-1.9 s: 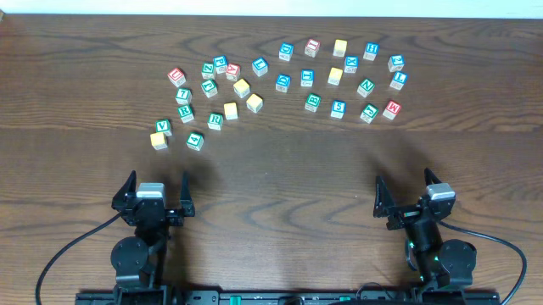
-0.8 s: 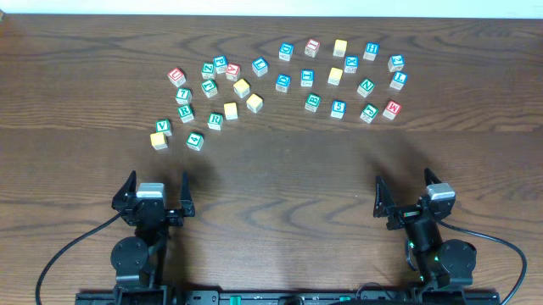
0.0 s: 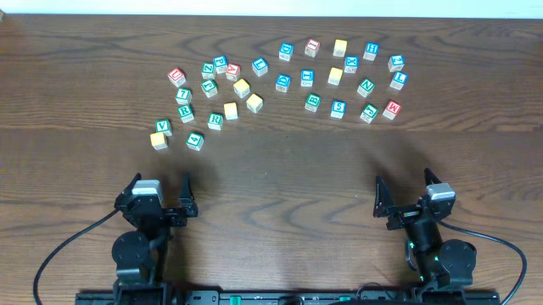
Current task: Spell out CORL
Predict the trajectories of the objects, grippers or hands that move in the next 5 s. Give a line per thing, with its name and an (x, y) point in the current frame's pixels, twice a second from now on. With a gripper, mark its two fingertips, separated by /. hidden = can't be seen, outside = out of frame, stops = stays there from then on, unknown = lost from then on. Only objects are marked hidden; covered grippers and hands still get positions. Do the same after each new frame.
robot's left gripper: (139, 175)/(183, 173) (146, 152)/(190, 154) (157, 107)/(198, 106) (177, 83)/(219, 84) (200, 89)/(239, 95) (214, 95)/(240, 95) (216, 102)/(239, 101) (217, 99)/(239, 97) (221, 103)/(240, 102) (223, 108)/(237, 107) (225, 108)/(236, 107)

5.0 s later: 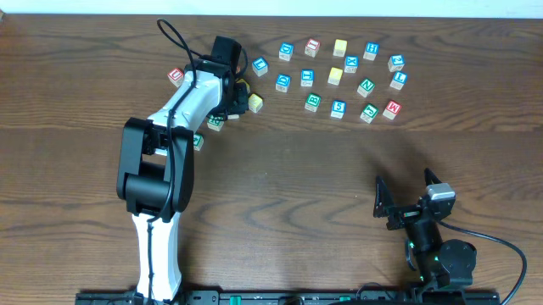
yellow C block: (232, 111) (230, 102) (246, 123) (263, 145) hidden hidden hidden hidden hidden hidden hidden
robot's left gripper: (225, 108)/(236, 107) (221, 97)/(232, 96) (244, 128)/(256, 129) (258, 145)/(269, 145) (259, 138)/(269, 138) (260, 135)/(270, 135) (258, 134)/(268, 134) (258, 132)/(269, 133) (255, 131)/(266, 132) stops

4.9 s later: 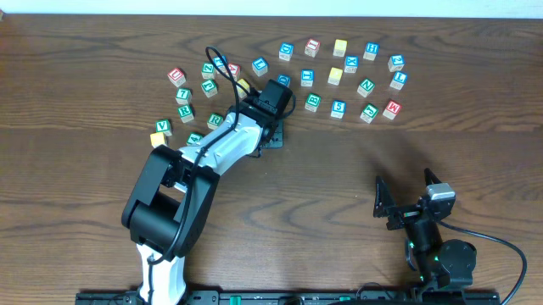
robot's left gripper: (253, 134)/(267, 135) (250, 133)/(270, 134) (243, 118)/(266, 118) (213, 122)/(240, 123) (170, 131)/(198, 127) (150, 130)/(178, 124) (140, 131)/(169, 124) stops
robot's right gripper: (380, 177)/(423, 170) (380, 177)/(423, 170) (380, 177)/(423, 170) (380, 177)/(423, 170) (381, 173)/(427, 163) (384, 154)/(432, 141) (380, 96)/(426, 87) (344, 60)/(384, 53) (330, 61)/(364, 56) (321, 54)/(351, 57) (325, 62)/(351, 66)

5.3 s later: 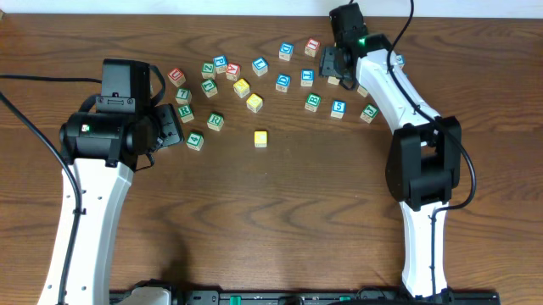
yellow O block: (335, 76) hidden hidden hidden hidden (323, 103) (294, 128) (280, 139) stops
robot's right gripper: (328, 66)/(353, 70) (326, 71)/(347, 74) (328, 70)/(342, 73) (331, 70)/(340, 72) (335, 69)/(343, 70) (320, 90)/(328, 90) (287, 123)/(294, 123) (276, 135)/(283, 134) (274, 135)/(282, 134) (272, 136)/(283, 135) (274, 129)/(288, 127)

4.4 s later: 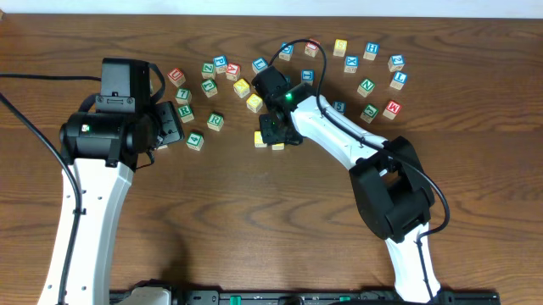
robot's left gripper: (140, 129)/(170, 122) (140, 129)/(170, 122) (155, 126)/(184, 122) (193, 115)/(220, 116) (209, 119)/(235, 122) (206, 112)/(231, 117) (200, 109)/(225, 114) (201, 113)/(225, 119) (207, 118)/(220, 121) (207, 108)/(217, 109) (265, 119)/(276, 121)
robot's right gripper: (272, 136)/(283, 135) (273, 132)/(286, 131) (276, 102)/(296, 102) (293, 100)/(312, 101) (294, 103)/(313, 103) (295, 104)/(315, 104) (295, 104)/(316, 104) (296, 105)/(318, 105) (297, 104)/(319, 103) (301, 101)/(321, 100) (373, 72)/(396, 79)

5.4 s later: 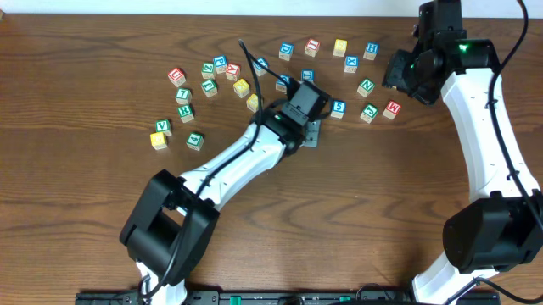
robot's left gripper: (293, 121)/(304, 123) (293, 129)/(303, 130) (290, 134)/(301, 136) (288, 134)/(303, 136) (282, 101)/(300, 103) (194, 104)/(215, 102) (112, 115)/(139, 106) (91, 117)/(125, 104) stops
robot's right gripper: (387, 77)/(409, 85) (387, 81)/(410, 88) (387, 82)/(410, 89) (387, 81)/(410, 89) (386, 81)/(410, 88) (385, 76)/(411, 84) (386, 64)/(411, 71) (411, 56)/(437, 66) (398, 66)/(421, 75) (390, 78)/(410, 85) (393, 74)/(407, 79)

